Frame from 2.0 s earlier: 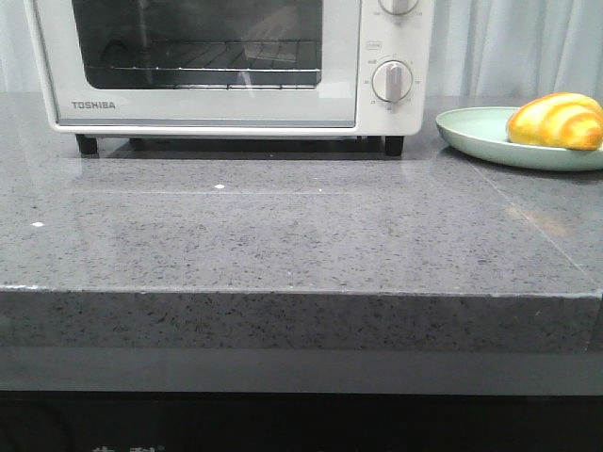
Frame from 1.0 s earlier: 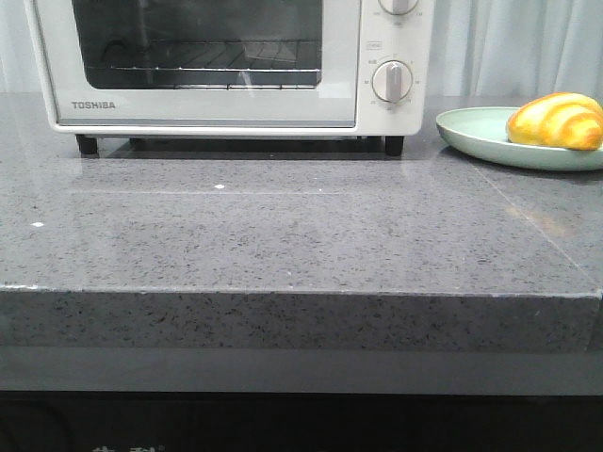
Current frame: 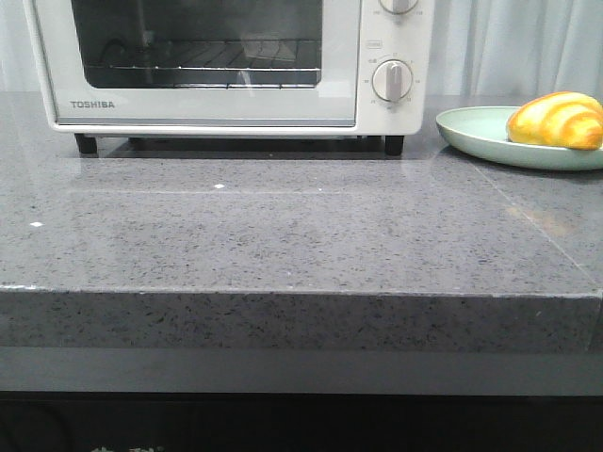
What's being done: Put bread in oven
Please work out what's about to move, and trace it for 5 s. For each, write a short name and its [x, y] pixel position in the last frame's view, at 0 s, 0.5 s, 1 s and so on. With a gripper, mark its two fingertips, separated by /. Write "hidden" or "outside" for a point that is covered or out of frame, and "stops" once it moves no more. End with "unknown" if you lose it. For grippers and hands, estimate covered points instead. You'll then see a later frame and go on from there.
toaster oven door: [201, 60] [201, 60] [201, 60] [202, 60] [200, 80] [195, 114] [190, 148] [188, 162] stops
robot's right gripper: outside outside outside outside outside outside outside outside outside outside [569, 76]/outside

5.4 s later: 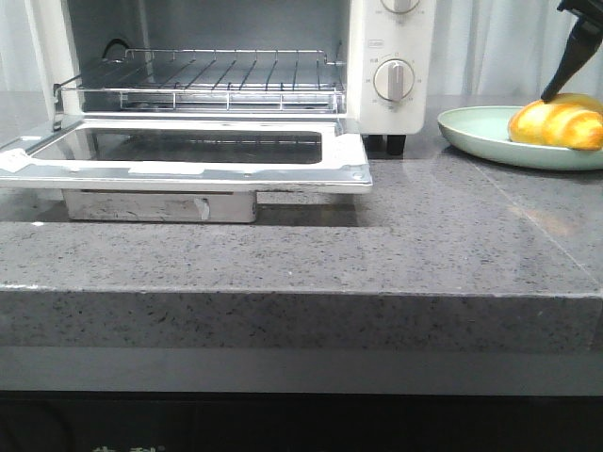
yellow croissant: [560, 122] [561, 123] [581, 10] [575, 0] [334, 25] [213, 32] [197, 46] [197, 58] stops
robot's right gripper: [559, 96]/outside [562, 102]/[597, 124] outside outside outside/[316, 23] outside/[239, 26] outside/[247, 41] outside/[245, 41] outside outside outside

